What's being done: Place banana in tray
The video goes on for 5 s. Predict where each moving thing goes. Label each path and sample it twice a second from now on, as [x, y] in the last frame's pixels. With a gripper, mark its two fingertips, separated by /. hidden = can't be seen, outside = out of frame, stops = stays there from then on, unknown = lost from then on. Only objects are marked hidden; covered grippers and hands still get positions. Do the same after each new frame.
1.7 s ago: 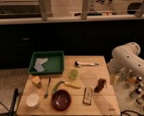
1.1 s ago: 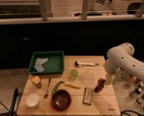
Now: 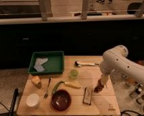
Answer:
robot's right gripper: [103, 84]/[99, 68] [100, 85]/[96, 69] [97, 85]/[93, 69] [93, 86]/[89, 71] [90, 87]/[86, 72] [87, 88]/[83, 74] [86, 90]/[81, 76] [84, 90]/[79, 76] [84, 90]/[79, 76] [82, 91]/[79, 77] [81, 94]/[81, 80]

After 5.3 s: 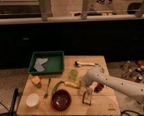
yellow banana: [72, 85] [72, 85] [72, 85] [72, 84] [72, 83] [73, 82] [73, 81] [71, 80] [69, 78] [67, 76] [65, 74]
robot's right gripper: [80, 94]/[81, 80] [76, 94]/[78, 80] [75, 93]/[76, 82] [75, 89]/[75, 86] [75, 88]/[75, 87] [77, 86]/[77, 85] [77, 84]/[77, 83] [77, 78]/[77, 77] [75, 74]/[75, 73] [71, 72]/[71, 71] [68, 70]/[68, 69]

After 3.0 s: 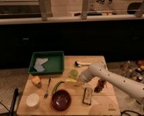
yellow banana: [73, 81] [71, 80] [69, 78] [67, 76] [65, 74] [63, 73] [61, 71] [60, 69] [58, 67] [56, 66] [54, 64]
robot's right gripper: [77, 84]/[77, 83] [77, 78]/[77, 77] [75, 74]/[75, 73] [71, 72]/[71, 71] [68, 70]/[68, 69] [65, 68]/[65, 67] [61, 67]/[61, 66] [59, 66]/[59, 65] [58, 66]/[58, 65] stops

